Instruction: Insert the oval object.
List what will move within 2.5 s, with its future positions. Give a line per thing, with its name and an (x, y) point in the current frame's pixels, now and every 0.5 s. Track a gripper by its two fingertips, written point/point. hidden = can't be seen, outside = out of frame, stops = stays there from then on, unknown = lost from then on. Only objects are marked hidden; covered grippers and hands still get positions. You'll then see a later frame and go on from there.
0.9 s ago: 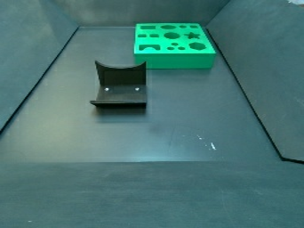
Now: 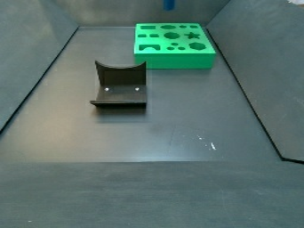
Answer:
blue oval peg: (169, 1) (170, 4) (172, 9) (170, 12) (170, 18) (171, 23)
robot gripper: outside outside (173, 10)/(172, 7) (170, 11)/(170, 8) (169, 17)/(170, 14) (170, 23)/(171, 20)

